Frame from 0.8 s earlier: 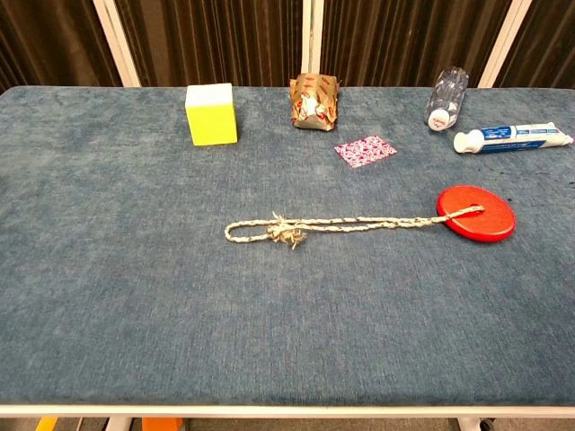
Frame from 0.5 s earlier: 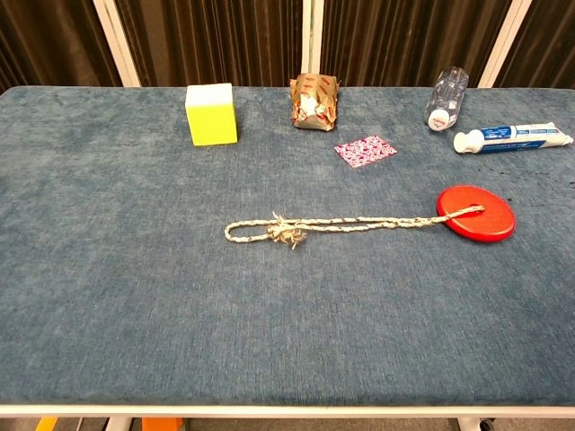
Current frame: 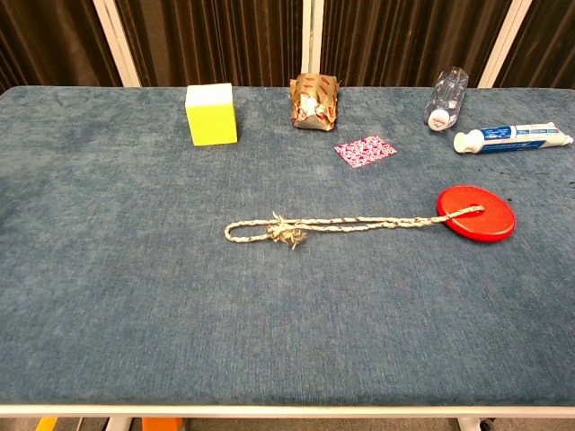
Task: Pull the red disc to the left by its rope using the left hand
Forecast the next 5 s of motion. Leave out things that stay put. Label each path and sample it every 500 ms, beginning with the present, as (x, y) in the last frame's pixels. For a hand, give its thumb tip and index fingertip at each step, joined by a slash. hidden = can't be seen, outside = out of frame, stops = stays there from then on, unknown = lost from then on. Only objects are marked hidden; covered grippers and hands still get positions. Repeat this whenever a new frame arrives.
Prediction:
red disc: (476, 213) (476, 213) (476, 213) (476, 213) (476, 213) (476, 213) (476, 213) (476, 213) (383, 214) (207, 207) (106, 203)
knotted beige rope: (338, 225) (338, 225) (338, 225) (338, 225) (338, 226) (339, 227) (339, 225) (334, 214) (227, 183) (75, 164) (17, 171)
left robot hand: outside (193, 240)/(248, 143) (237, 252)/(289, 162) (276, 261)/(323, 183) (289, 259)/(327, 196) (290, 248)/(311, 212) (283, 241)/(292, 219) (256, 225)/(266, 201) (122, 175)/(132, 148) outside outside

